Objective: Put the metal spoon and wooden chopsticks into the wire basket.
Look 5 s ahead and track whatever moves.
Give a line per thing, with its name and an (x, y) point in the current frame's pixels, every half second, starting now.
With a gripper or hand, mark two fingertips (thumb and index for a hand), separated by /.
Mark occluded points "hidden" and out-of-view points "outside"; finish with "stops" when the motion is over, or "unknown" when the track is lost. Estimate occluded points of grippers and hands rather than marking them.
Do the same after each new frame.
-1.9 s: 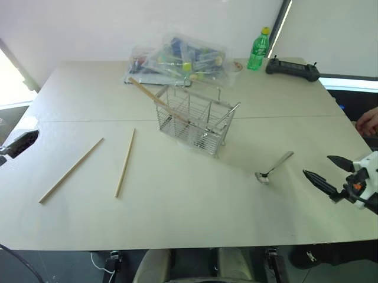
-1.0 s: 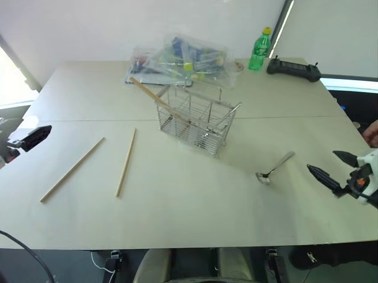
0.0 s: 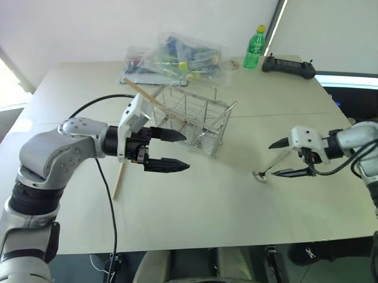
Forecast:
metal spoon: (270, 167) (270, 166) (267, 166) (264, 164) (261, 162) (257, 160) (247, 146) (213, 53) (210, 75) (206, 111) (208, 113)
left gripper: (187, 139)/(190, 166) (187, 149)/(188, 179) (187, 155)/(186, 187) (188, 145)/(188, 177) (186, 136)/(187, 167) (182, 127)/(184, 158) (175, 114)/(180, 143) (169, 106)/(176, 134) (170, 101)/(177, 130) (169, 98)/(177, 127) (166, 94)/(175, 121)
right gripper: (268, 148)/(270, 173) (265, 155)/(268, 173) (262, 163)/(264, 169) (259, 165)/(260, 169) (255, 163)/(256, 166) (248, 158)/(249, 161) (239, 141)/(240, 145) (211, 50)/(207, 54) (209, 70)/(206, 73) (219, 77)/(196, 86) (275, 29)/(255, 54)
human hand: outside outside outside outside outside outside outside outside (373, 130)/(368, 126) (360, 124)/(354, 123) (359, 129)/(353, 128)

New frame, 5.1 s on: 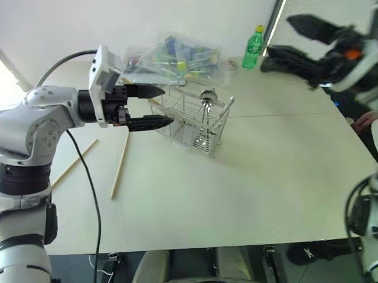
wooden chopstick: (66, 173) (66, 173) (71, 168) (70, 169) (70, 169) (68, 165) (73, 61) (116, 44) (165, 49) (178, 82) (177, 88)
left gripper: (165, 93)/(174, 120) (106, 75)/(122, 100) (71, 124)/(87, 139) (84, 133)/(100, 147) (90, 137)/(102, 147) (95, 140)/(97, 142) (57, 21)/(61, 22) (103, 2)/(107, 2) (160, 4)/(164, 4) (171, 8)/(188, 8) outside
right gripper: (286, 19)/(266, 48) (255, 127)/(247, 157) (248, 133)/(235, 160) (249, 144)/(234, 170) (248, 154)/(236, 182) (248, 150)/(236, 179) (249, 150)/(236, 178) (251, 149)/(237, 176) (254, 147)/(239, 173) (257, 143)/(240, 168) (252, 142)/(235, 166)
human hand: (359, 130)/(353, 129) (361, 130)/(356, 128) (373, 140)/(369, 137) stops

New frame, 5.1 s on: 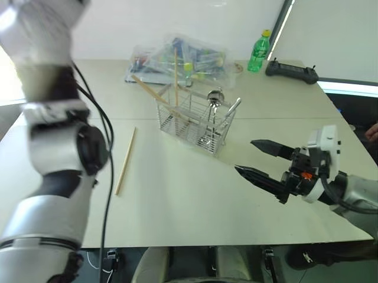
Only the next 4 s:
wooden chopstick: (126, 161) (126, 161) (126, 161) (126, 161) (126, 158) (122, 126) (102, 1) (167, 25) (175, 87)
left gripper: outside outside outside (124, 124)/(138, 124) (131, 129)/(133, 130) (128, 122)/(131, 123) outside (157, 0)/(161, 0) (172, 27)/(197, 28)
right gripper: (250, 142)/(234, 166) (247, 144)/(231, 168) (242, 146)/(226, 171) (238, 147)/(223, 172) (240, 146)/(224, 170) (242, 149)/(227, 173) (249, 152)/(234, 176) (251, 157)/(236, 180) (252, 154)/(236, 176)
human hand: (370, 140)/(366, 137) (364, 135)/(358, 130) (357, 128)/(350, 121) (350, 121)/(341, 112) (345, 115)/(333, 102) (342, 112)/(326, 98) stops

